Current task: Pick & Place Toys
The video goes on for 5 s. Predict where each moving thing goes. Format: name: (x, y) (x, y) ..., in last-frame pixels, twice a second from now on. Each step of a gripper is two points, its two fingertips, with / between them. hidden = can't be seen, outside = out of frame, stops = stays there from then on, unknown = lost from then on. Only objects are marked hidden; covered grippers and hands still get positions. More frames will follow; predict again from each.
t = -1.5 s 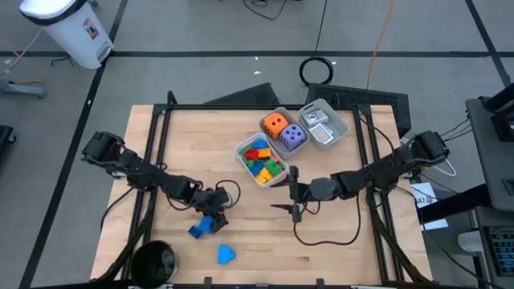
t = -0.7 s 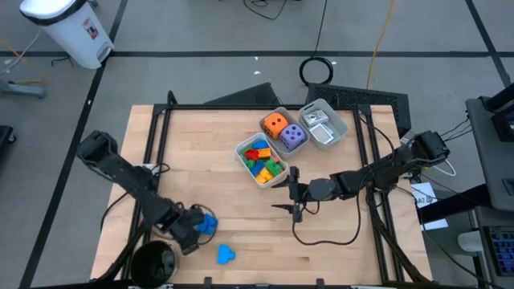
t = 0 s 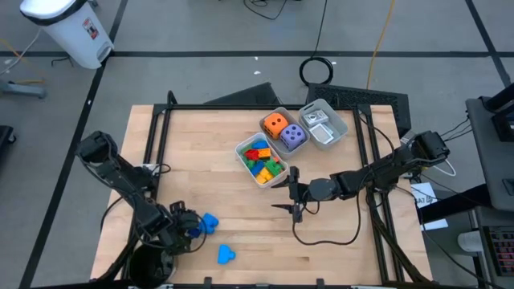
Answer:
large blue toy block: (207, 223) (213, 217) (219, 211) (218, 209) (217, 207) (216, 208) (216, 210) (223, 212) (230, 210) hidden hidden
small dark blue brick: (194, 232) (208, 231) (222, 230) stops
robot's left gripper: (191, 223)/(193, 238) (207, 225)/(208, 230) (225, 224)/(225, 226) (220, 212)/(222, 225) (215, 205)/(221, 217) (213, 202)/(218, 212) (210, 203)/(214, 213) (214, 204)/(218, 215) (227, 206)/(228, 214) (247, 186)/(248, 191) (249, 167)/(251, 171)

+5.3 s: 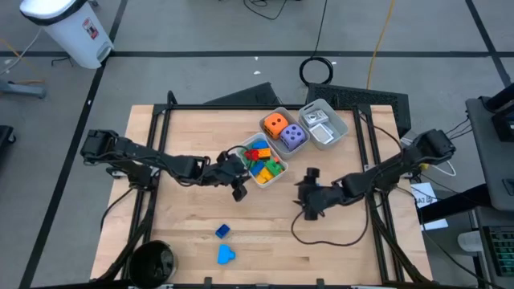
large blue toy block: hidden (312, 191) (304, 186) (297, 188) (296, 192) (294, 197) (303, 197) (299, 201) (297, 203) stops
robot's right gripper: (291, 198)/(292, 185) (311, 195)/(318, 185) (302, 191)/(312, 181) (296, 195)/(303, 182) (300, 195)/(309, 185) (295, 198)/(304, 188) (307, 198)/(313, 187) (302, 200)/(309, 191) (292, 206)/(292, 194) (291, 223)/(287, 208) (303, 252)/(291, 234)

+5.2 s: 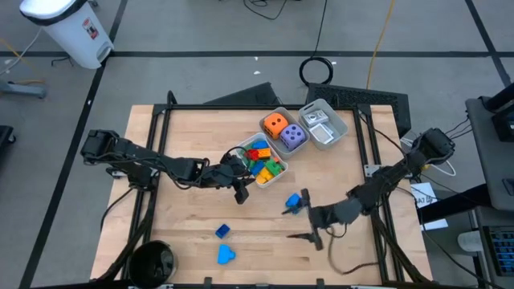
large blue toy block: (296, 204) (296, 204) (293, 204) (290, 203) (285, 203) (273, 196) (269, 186) (264, 176) (262, 171) stops
light blue toy block: (226, 254) (226, 254) (226, 254) (226, 254) (226, 254) (226, 254) (226, 254) (226, 254) (222, 260) (213, 275) (212, 277)
robot's left gripper: (253, 174)/(256, 179) (253, 174)/(256, 179) (253, 174)/(256, 179) (253, 174)/(256, 179) (253, 174)/(256, 179) (254, 173)/(257, 179) (256, 174)/(259, 180) (256, 174)/(258, 180) (246, 206)/(247, 212) (231, 254)/(229, 261) (236, 248)/(235, 255)
robot's right gripper: (288, 238)/(283, 217) (292, 204)/(299, 187) (290, 213)/(295, 196) (288, 213)/(291, 198) (285, 211)/(287, 199) (267, 196)/(270, 183) (258, 167)/(261, 156) (262, 176)/(266, 160) (274, 201)/(274, 183) (275, 207)/(273, 189) (274, 207)/(273, 189)

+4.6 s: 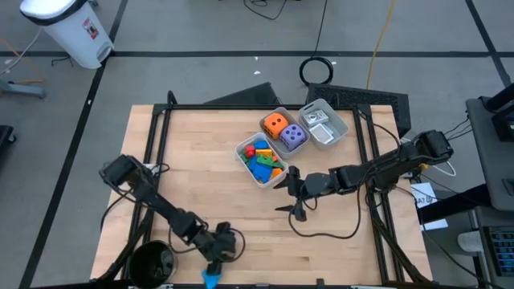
light blue toy block: (211, 278) (212, 277) (212, 275) (213, 275) (213, 275) (217, 270) (236, 251) (246, 244) stops
robot's left gripper: (234, 253)/(232, 260) (236, 249)/(235, 255) (235, 253)/(235, 260) outside (224, 255)/(224, 257) outside (231, 255)/(231, 255) (238, 242)/(240, 254) (238, 233)/(239, 250) (245, 232)/(245, 250) (246, 236)/(244, 254)

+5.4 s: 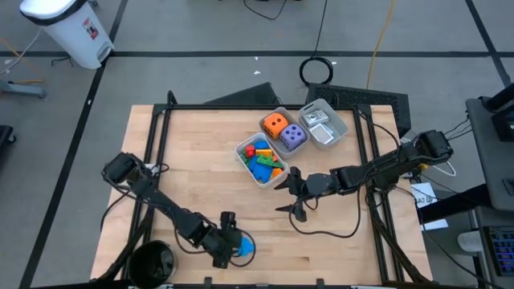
light blue toy block: (244, 246) (247, 250) (254, 253) (260, 254) (260, 255) (259, 257) (259, 258) (260, 258) (270, 229) (271, 218) (271, 219)
robot's left gripper: (241, 233)/(238, 251) (243, 232)/(240, 249) (255, 233)/(251, 250) (263, 226)/(261, 243) (255, 228)/(254, 245) (249, 229)/(250, 246) (254, 244)/(251, 257) (259, 258)/(259, 259) (265, 228)/(265, 229) (272, 216)/(272, 216) (271, 208)/(272, 210)
robot's right gripper: (275, 207)/(274, 189) (275, 207)/(274, 189) (275, 207)/(274, 189) (276, 216)/(273, 198) (268, 253)/(262, 235) (266, 252)/(260, 234) (275, 251)/(269, 233) (279, 243)/(274, 223) (282, 238)/(277, 219) (281, 219)/(282, 201) (276, 227)/(276, 212)

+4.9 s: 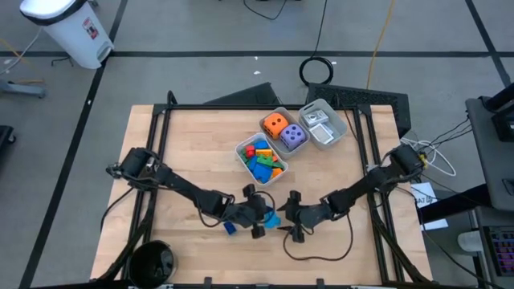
light blue toy block: (271, 218) (271, 219) (270, 218) (271, 202) (271, 185) (272, 169) stops
robot's left gripper: (273, 210)/(273, 210) (271, 209)/(271, 209) (271, 208)/(271, 210) (265, 213)/(265, 215) (261, 213)/(262, 215) (261, 212)/(262, 215) (258, 220)/(258, 222) (232, 222)/(234, 234) (224, 219)/(224, 235) (214, 218)/(219, 232) (222, 224)/(223, 230)
robot's right gripper: (277, 227)/(277, 211) (274, 226)/(275, 213) (275, 221)/(275, 215) (276, 214)/(276, 210) (283, 165)/(284, 162) (276, 174)/(278, 169) (275, 181)/(279, 167) (275, 185)/(279, 171) stops

